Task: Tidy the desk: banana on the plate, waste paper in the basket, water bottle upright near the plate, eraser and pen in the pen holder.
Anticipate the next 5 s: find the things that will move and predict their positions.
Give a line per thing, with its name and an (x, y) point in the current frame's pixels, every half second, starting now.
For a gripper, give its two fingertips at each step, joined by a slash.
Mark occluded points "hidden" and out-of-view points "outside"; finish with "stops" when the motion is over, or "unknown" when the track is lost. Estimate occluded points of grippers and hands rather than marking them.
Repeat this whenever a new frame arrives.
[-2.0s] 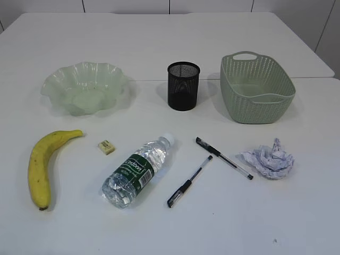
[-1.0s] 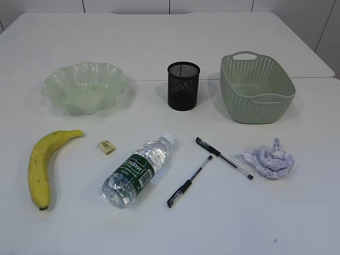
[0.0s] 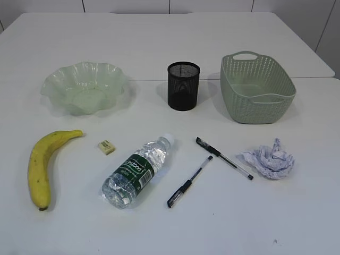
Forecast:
yellow banana: (42, 161) (42, 161) (42, 161) (42, 161) (42, 161) (42, 161) (42, 161) (43, 161) (43, 163) (45, 143) (49, 82)
robot's left gripper: outside outside outside outside outside/(13, 104) (17, 125)/(43, 124) (27, 146)/(52, 146) (33, 154)/(56, 153) (37, 159)/(58, 158) (39, 157)/(53, 156) (38, 78)/(52, 75)
robot's right gripper: outside outside outside outside (329, 119)/outside (302, 138)/(329, 136) (302, 134)/(329, 130) (303, 136)/(330, 132) stops

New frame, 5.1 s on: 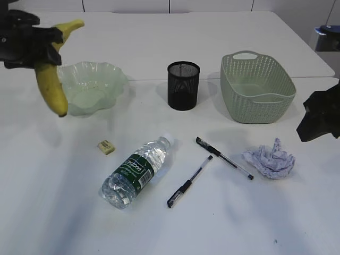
yellow banana: (50, 68) (81, 49) (84, 61) (86, 73) (88, 82) stops
robot's left gripper: (45, 63)/(58, 59) (75, 45)/(86, 41) (79, 70)/(88, 64) (78, 79)/(89, 69) (73, 62)/(88, 51) (28, 25)/(49, 21) outside/(9, 52) outside/(4, 136) outside outside outside
robot's right gripper: (303, 137)/(329, 132) (304, 140)/(331, 136) (302, 140)/(328, 136) (295, 130)/(322, 127) (295, 130)/(321, 127) (298, 139)/(325, 137) (300, 141)/(326, 139) (303, 142)/(329, 139) (279, 154)/(304, 152) (272, 145)/(296, 142) (267, 158)/(292, 155)

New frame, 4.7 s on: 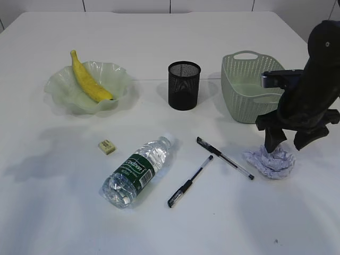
crumpled paper: (270, 161) (271, 163) (272, 159) (274, 130) (275, 72) (263, 49) (252, 86) (255, 92) stops
robot's left gripper: outside outside outside outside outside outside outside outside outside outside (74, 78)/(94, 85)
robot's right gripper: (269, 150)/(294, 147) (266, 162)/(290, 159) (275, 161)/(280, 160) (283, 132)/(286, 131) (281, 51)/(284, 51) (269, 44)/(272, 44) (248, 64)/(261, 64) (253, 53)/(271, 53) (268, 22)/(290, 23) (311, 115)/(336, 114) (327, 153)/outside

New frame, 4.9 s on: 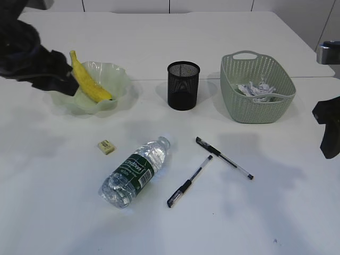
water bottle with green label: (137, 172) (137, 172) (137, 172) (135, 170) (133, 168) (134, 169) (129, 163) (116, 146) (102, 128) (81, 126) (59, 126)
robot's left gripper: (53, 83)/(73, 88) (119, 93)/(140, 105) (134, 115)/(154, 128) (141, 134)/(161, 146) (141, 142)/(161, 154) (142, 146)/(162, 157) (143, 153)/(161, 162) (139, 152)/(153, 160) (119, 114)/(135, 121) (64, 106)/(82, 111) (44, 120)/(64, 126)
robot's right gripper: (328, 154)/outside (327, 152)/outside (325, 150)/outside (324, 149)/outside (323, 146)/outside (322, 145)/outside (322, 145)/outside (322, 145)/outside (322, 145)/outside (321, 143)/outside (319, 142)/outside

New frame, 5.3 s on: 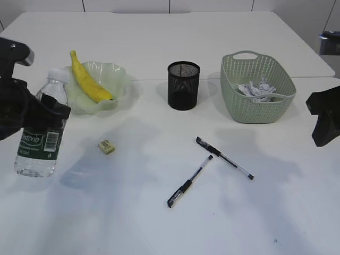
water bottle with green label: (45, 126) (47, 88) (52, 88) (69, 116) (69, 119) (69, 121) (68, 124) (61, 129) stops
robot's left gripper: (46, 105)/(66, 110) (37, 68)/(59, 70) (40, 61)/(61, 65) (67, 102)/(85, 105) (67, 101)/(84, 105) (66, 106)/(83, 109) (60, 121)/(83, 125) (53, 125)/(78, 129) (40, 90)/(71, 95) (12, 53)/(46, 55) outside/(17, 82)
robot's right gripper: (318, 142)/outside (315, 137)/(339, 135) (314, 136)/(339, 135) (314, 136)/(338, 135) (313, 135)/(337, 134) (313, 135)/(337, 134) (311, 133)/(336, 132) stops

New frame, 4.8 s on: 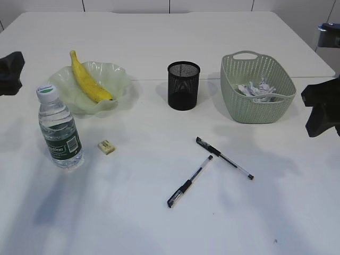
robot's left gripper: outside/(17, 57) outside/(26, 119) outside outside outside outside stops
robot's right gripper: (311, 132)/(335, 131) (311, 132)/(336, 132) (308, 116)/(332, 115) (250, 99)/(271, 96) (143, 117)/(161, 111) (115, 134)/(132, 127) (104, 141)/(122, 136) (95, 143)/(113, 140) (94, 146)/(113, 143) (98, 146)/(116, 143) (97, 147)/(115, 143)

